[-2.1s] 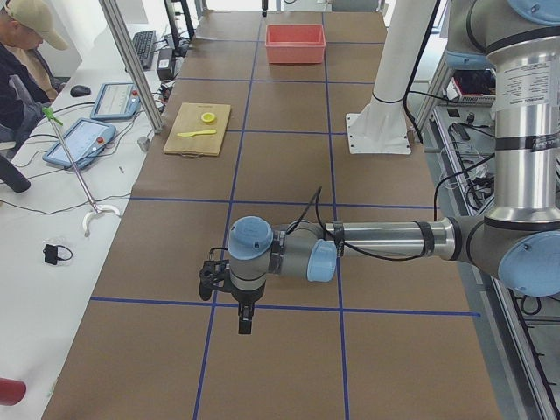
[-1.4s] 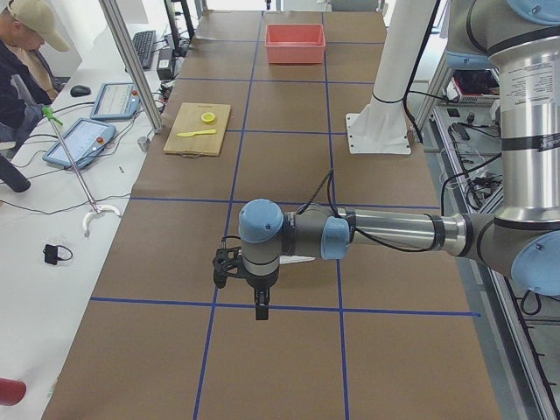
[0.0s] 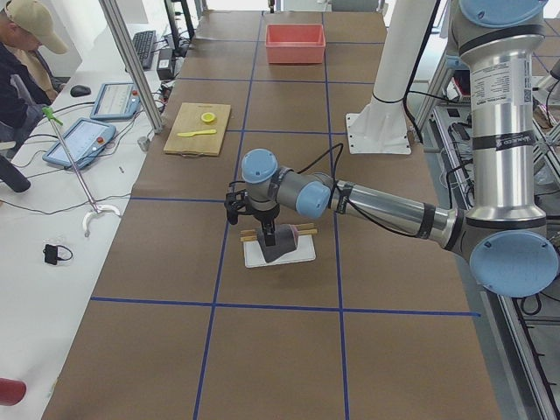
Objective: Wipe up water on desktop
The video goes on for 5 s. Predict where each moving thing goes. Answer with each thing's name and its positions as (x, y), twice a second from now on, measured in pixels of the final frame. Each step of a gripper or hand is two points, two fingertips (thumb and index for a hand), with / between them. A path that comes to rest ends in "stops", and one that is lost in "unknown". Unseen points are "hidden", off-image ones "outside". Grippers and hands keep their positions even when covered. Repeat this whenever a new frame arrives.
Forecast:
robot's left gripper: (270, 243)/(267, 218) (278, 243)/(275, 219) (277, 250)/(274, 227) (276, 241)/(276, 234) (278, 230)/(278, 224) (279, 232)/(278, 226) (279, 233)/(279, 228) (279, 233)/(279, 227) (280, 237)/(278, 223) stops

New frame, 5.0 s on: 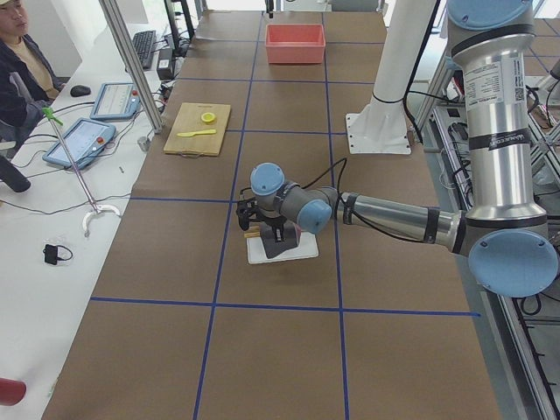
dark grey cloth: (280, 239) (280, 239) (280, 238) (280, 229) (279, 211) (258, 148) (256, 120) (257, 99) (258, 88) stops
robot's left gripper: (280, 238)/(279, 228) (279, 239)/(278, 226) (279, 237)/(278, 228) (281, 225)/(281, 224) (277, 201)/(277, 199) (254, 133)/(253, 132) (252, 98)/(252, 97) (255, 82)/(254, 81) (257, 78)/(257, 77) stops
robot's right gripper: (272, 18)/(269, 13) (272, 18)/(269, 13) (272, 18)/(269, 13) (272, 18)/(269, 13) (268, 17)/(265, 12) (256, 25)/(253, 19) (257, 47)/(255, 40) (262, 64)/(260, 59) (264, 73)/(262, 68) (264, 74)/(258, 68) (267, 79)/(261, 72)

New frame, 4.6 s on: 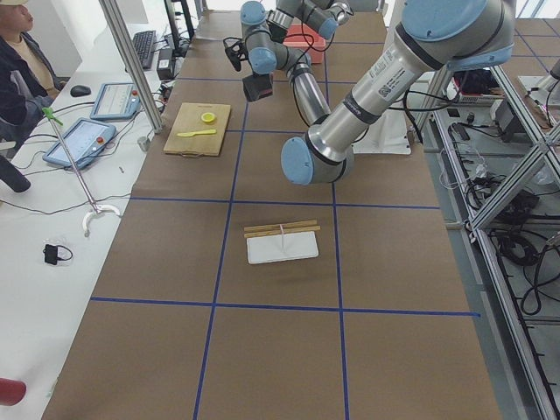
dark grey cloth: (258, 87) (259, 86) (260, 85) hidden hidden hidden hidden (298, 80) (302, 103) (302, 109) (299, 96)
robot's left gripper: (257, 77)/(256, 76) (258, 74)/(257, 74) (259, 74)/(259, 73) (260, 76)/(258, 72) (243, 88)/(234, 72) (229, 128)/(221, 107) (216, 161)/(214, 140) (209, 190)/(212, 168) (209, 205)/(213, 181) (217, 208)/(220, 183) (218, 208)/(221, 183)
robot's right gripper: (264, 74)/(258, 68) (268, 80)/(262, 73) (268, 82)/(265, 79) (268, 79)/(268, 78) (283, 87)/(283, 87) (306, 98)/(306, 97) (304, 83)/(304, 83) (300, 73)/(300, 72) (307, 104)/(307, 104) (303, 112)/(303, 112) (302, 79)/(302, 78)

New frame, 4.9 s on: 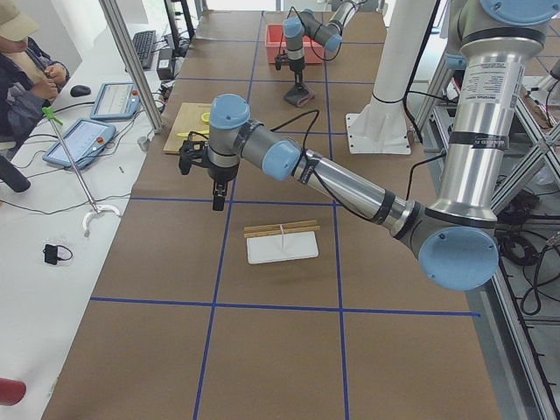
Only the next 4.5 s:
dark grey cloth: (299, 95) (300, 97) (300, 98) (300, 94) (300, 61) (300, 28) (302, 23) (303, 28) (303, 36) (303, 44)
human hand on the left: (51, 81)/(56, 85) (63, 81)/(68, 85) (75, 82)/(80, 85) (86, 82)/(90, 86) (87, 83)/(91, 86) (87, 83)/(93, 87) (88, 84)/(93, 88) (89, 84)/(95, 87) stops
human hand on the right: (47, 73)/(51, 81) (60, 75)/(65, 82) (73, 77)/(78, 83) (84, 78)/(90, 84) (86, 77)/(93, 83) (88, 76)/(95, 82) stops
robot's left gripper: (217, 209)/(221, 183) (217, 208)/(221, 182) (218, 207)/(221, 182) (218, 206)/(221, 181) (219, 206)/(221, 181) (219, 207)/(221, 181) (218, 205)/(221, 179) (219, 205)/(222, 180) (225, 222)/(231, 196) (247, 284)/(257, 255)
robot's right gripper: (301, 86)/(301, 85) (304, 86)/(304, 86) (300, 111)/(300, 111) (302, 87)/(302, 87) (301, 49)/(301, 49) (302, 21)/(302, 21) (305, 15)/(304, 14) (303, 17)/(301, 11) (293, 14)/(290, 6) (287, 7)/outside

